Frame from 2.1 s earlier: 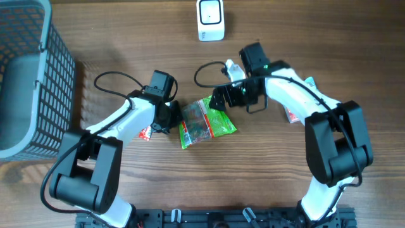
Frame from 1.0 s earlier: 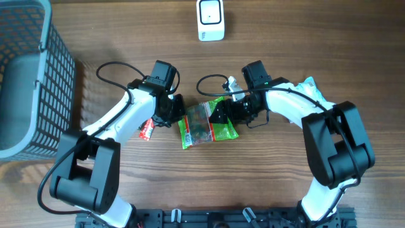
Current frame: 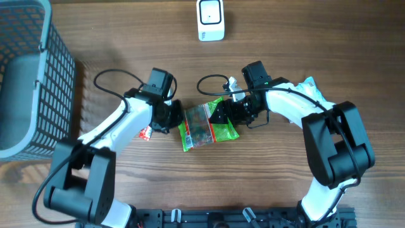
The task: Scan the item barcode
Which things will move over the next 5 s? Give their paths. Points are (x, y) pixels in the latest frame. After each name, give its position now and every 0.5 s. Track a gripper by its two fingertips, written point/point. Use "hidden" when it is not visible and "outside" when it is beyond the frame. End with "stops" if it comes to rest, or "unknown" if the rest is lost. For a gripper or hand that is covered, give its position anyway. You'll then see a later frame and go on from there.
green snack bag: (208, 125) (208, 125) (207, 125) (203, 127) (198, 128) (197, 126) (202, 113) (204, 94) (214, 79) (212, 18) (206, 3)
robot's left gripper: (180, 122)/(180, 122) (186, 124)/(186, 124) (187, 123)/(187, 123) (187, 123)/(187, 123) (185, 120)/(185, 120) (160, 107)/(161, 107) (121, 95)/(127, 91) (105, 102)/(131, 84) stops
robot's right gripper: (211, 121)/(225, 122) (211, 121)/(225, 121) (211, 122)/(224, 123) (197, 127)/(206, 128) (200, 131)/(202, 131) (199, 124)/(199, 124) (212, 106)/(213, 105) (215, 96)/(216, 95) (224, 77)/(226, 76) (219, 11)/(221, 9) outside

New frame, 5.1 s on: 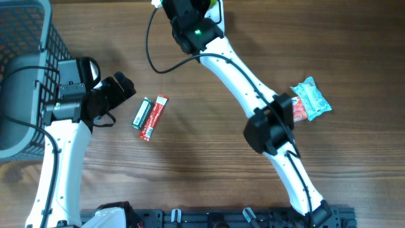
green snack bag: (205, 1) (206, 4) (202, 8) (207, 31) (222, 71) (238, 110) (260, 110) (264, 110) (283, 109) stops
light blue packet: (311, 98) (311, 98) (311, 98) (311, 98) (311, 98) (311, 98) (313, 98) (315, 98) (328, 96) stops
small red packet: (294, 110) (294, 110) (294, 110) (294, 110) (294, 110) (294, 110) (297, 110) hidden (315, 115) stops
robot's right gripper: outside outside (201, 10)/(201, 9) (198, 12)/(198, 11) (219, 49)/(221, 47) (241, 104)/(242, 104) (259, 100)/(281, 94) (222, 112)/(233, 109) (244, 109)/(256, 106) (191, 104)/(208, 106) (163, 110)/(166, 110)

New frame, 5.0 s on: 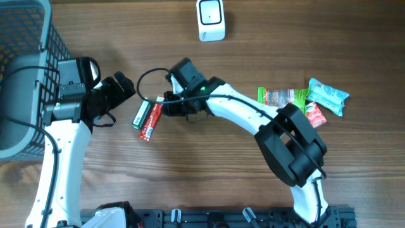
red stick sachet: (154, 117) (154, 117) (154, 117) (154, 117) (154, 117) (154, 117) (160, 115) (178, 110) (206, 107) stops
robot's left gripper: (105, 102)/(131, 84) (98, 74)/(124, 57) (81, 91)/(107, 71) stops
robot's right gripper: (161, 111)/(165, 111) (160, 115)/(160, 115) (156, 114)/(156, 114) (149, 118)/(149, 118) (148, 115)/(148, 115) (151, 111)/(152, 111) (157, 112)/(157, 112) (184, 104)/(184, 104) (208, 99)/(208, 99) (206, 114)/(207, 114) (201, 126)/(201, 126)

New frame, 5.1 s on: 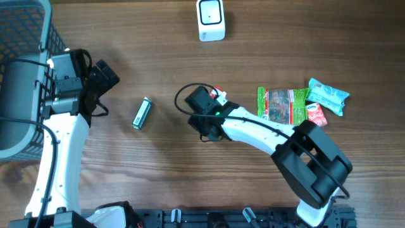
red stick sachet: (206, 106) hidden hidden hidden (201, 125) (201, 125) (201, 125) (201, 125) (202, 125) (205, 123) (207, 118)
robot's right gripper: (199, 125)/(199, 125) (166, 122)/(179, 123) (200, 73)/(200, 73) (207, 85)/(208, 85) (205, 119)/(208, 119) (208, 128)/(214, 126) (220, 128)/(227, 124) (212, 135)/(219, 128) (212, 136)/(217, 132) (213, 136)/(214, 135) (216, 128)/(217, 127)

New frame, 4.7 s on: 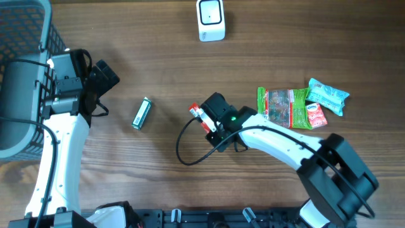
red stick sachet: (206, 123) (207, 115) (207, 105) (223, 59) (215, 21) (218, 5) (219, 20) (217, 30) (217, 37) (219, 56) (219, 56)
robot's right gripper: (217, 136)/(217, 135) (218, 125)/(219, 125) (222, 124)/(222, 124) (239, 82)/(240, 82) (229, 35)/(229, 34) (227, 11)/(227, 10) (231, 30)/(231, 30) (229, 39)/(229, 39) (228, 16)/(228, 15) (246, 31)/(247, 28) (239, 39)/(253, 31)

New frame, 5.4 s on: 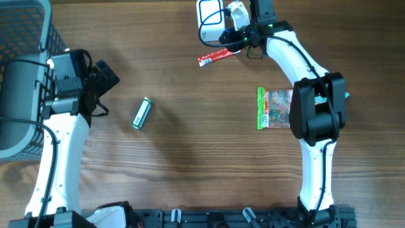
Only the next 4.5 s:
red stick sachet: (219, 56) (219, 56) (221, 54) (221, 53) (221, 52) (223, 63) (228, 82) (231, 92) (231, 93) (233, 94)
robot's right gripper: (221, 39)/(229, 35) (230, 40)/(236, 37) (237, 69)/(241, 68) (238, 59)/(244, 53) (233, 63)/(240, 55) (234, 64)/(239, 57) (238, 76)/(238, 76) (260, 97)/(261, 97) (229, 90)/(242, 82) (239, 102)/(240, 101)

